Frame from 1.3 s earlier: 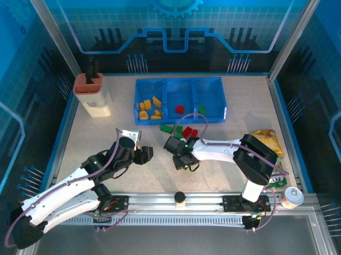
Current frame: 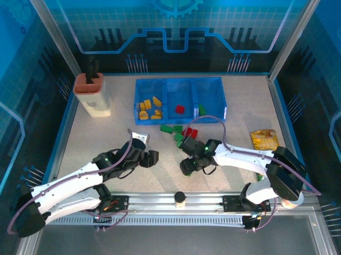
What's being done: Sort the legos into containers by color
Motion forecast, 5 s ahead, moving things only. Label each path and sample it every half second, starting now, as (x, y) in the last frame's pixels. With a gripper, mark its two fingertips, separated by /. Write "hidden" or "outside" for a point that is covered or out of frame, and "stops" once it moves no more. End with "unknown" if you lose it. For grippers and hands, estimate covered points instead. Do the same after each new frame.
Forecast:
small green lego brick: (189, 172) (194, 151) (200, 130) (205, 109) hidden (215, 108) stops
red lego brick: hidden hidden hidden (192, 149) (192, 149) hidden hidden hidden hidden (180, 114) (180, 114)
robot's left gripper: (144, 152)/(156, 154) (145, 151)/(157, 153) (151, 158)/(162, 162) (153, 161)/(166, 165) (173, 153)/(186, 158) (185, 151)/(195, 155) (187, 151)/(192, 152) (182, 128)/(187, 129) (175, 109)/(180, 109) (170, 104)/(184, 105) (158, 117)/(171, 118)
robot's right gripper: (186, 169)/(198, 164) (185, 172)/(190, 169) (203, 105)/(209, 105) (201, 100)/(215, 101) (203, 102)/(222, 102) (209, 132)/(227, 132) (211, 137)/(228, 139) (215, 140)/(232, 143) (210, 151)/(227, 153) (205, 154)/(222, 155) (201, 155)/(218, 155)

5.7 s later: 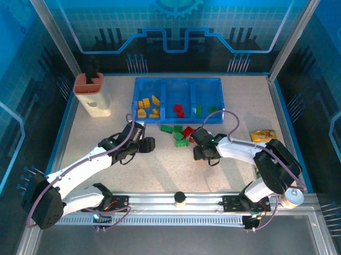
red lego brick: (205, 155) hidden hidden (173, 116) (173, 116) hidden hidden hidden (173, 116) hidden (173, 116)
long green lego brick: (182, 143) (182, 143) (182, 143) (182, 143) (182, 143) hidden hidden hidden hidden (202, 113) (207, 103)
robot's left gripper: (141, 142)/(152, 143) (140, 148)/(150, 147) (137, 155)/(147, 155) (137, 160)/(147, 160) (145, 154)/(157, 155) (172, 139)/(184, 144) (178, 137)/(188, 142) (181, 146)/(189, 151) (183, 147)/(186, 149) (198, 119)/(202, 121) (204, 109)/(207, 110)
robot's right gripper: (199, 155)/(210, 154) (191, 142)/(202, 140) (171, 108)/(183, 106) (167, 104)/(184, 101) (175, 101)/(195, 97) (196, 133)/(215, 130) (206, 139)/(224, 138) (207, 141)/(225, 141) (210, 141)/(228, 141) (216, 143)/(235, 146) (217, 149)/(234, 153)

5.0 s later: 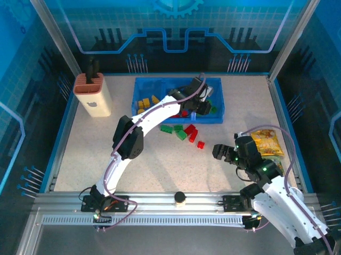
small red lego brick: (201, 145) (201, 145) (201, 145) (201, 145) (201, 145) (201, 145) hidden hidden (177, 110) stops
robot's left gripper: (204, 109)/(207, 110) (203, 107)/(207, 109) (202, 107)/(208, 109) (193, 109)/(201, 112) (164, 131)/(173, 133) (148, 148)/(157, 149) (145, 149)/(154, 150) (144, 149)/(153, 150) (138, 153)/(148, 154) (140, 155)/(150, 157) (164, 145)/(175, 149)
robot's right gripper: (216, 149)/(234, 153) (223, 149)/(241, 154) (224, 149)/(242, 154) (217, 151)/(236, 154) (205, 147)/(223, 147) (197, 145)/(210, 143) (196, 146)/(201, 144) (184, 121)/(190, 119) (173, 103)/(179, 101) (173, 100)/(186, 96) (193, 115)/(209, 112)

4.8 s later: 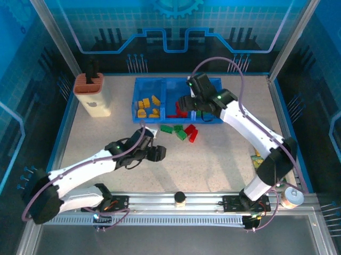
red lego brick: (193, 135) (193, 135) (193, 135) (193, 135) hidden hidden (172, 108) stops
robot's left gripper: (152, 148)/(163, 151) (181, 138)/(192, 143) (187, 138)/(196, 143) (191, 137)/(195, 140) (188, 136)/(191, 138) (170, 108)/(173, 108) (168, 105)/(176, 106) (156, 116)/(165, 117) (143, 144)/(152, 144) (140, 146)/(149, 146) (140, 146)/(149, 146)
robot's right gripper: (183, 104)/(199, 100) (212, 124)/(229, 125) (216, 136)/(232, 138) (215, 136)/(231, 138) (217, 137)/(232, 139) (218, 137)/(234, 139) (219, 139)/(234, 142) (204, 141)/(219, 142) (178, 136)/(190, 132) (176, 137)/(186, 132) (178, 138)/(183, 135)

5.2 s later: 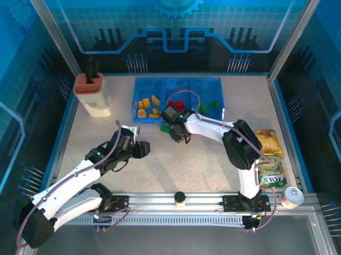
robot's left gripper: (139, 146)/(148, 146) (139, 147)/(148, 147) (139, 147)/(148, 147) (139, 148)/(149, 148) (145, 144)/(159, 145) (157, 129)/(172, 133) (157, 127)/(172, 133) (161, 129)/(171, 133) (159, 128)/(169, 132) (165, 118)/(176, 121) (196, 102)/(206, 106)
robot's right gripper: (179, 137)/(184, 134) (201, 116)/(206, 115) (203, 117)/(209, 116) (204, 107)/(210, 106) (201, 103)/(218, 102) (209, 119)/(228, 119) (211, 123)/(230, 124) (212, 125)/(230, 126) (212, 130)/(230, 132) (217, 134)/(236, 138) (220, 142)/(238, 146)

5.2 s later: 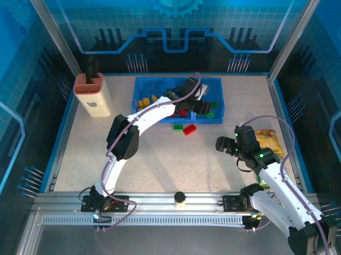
robot's left gripper: (198, 105)/(207, 109) (203, 99)/(213, 102) (203, 99)/(216, 103) (185, 108)/(199, 113) (157, 133)/(171, 137) (144, 143)/(159, 145) (141, 145)/(155, 147) (140, 146)/(155, 148) (140, 148)/(154, 150) (139, 155)/(153, 156) (142, 154)/(157, 155)
robot's right gripper: (220, 142)/(239, 147) (219, 144)/(238, 148) (218, 145)/(236, 149) (209, 146)/(227, 148) (194, 135)/(205, 138) (187, 127)/(196, 131) (185, 126)/(194, 129) (188, 131)/(196, 134) (190, 131)/(194, 133) (174, 103)/(179, 104) (166, 100)/(182, 100)

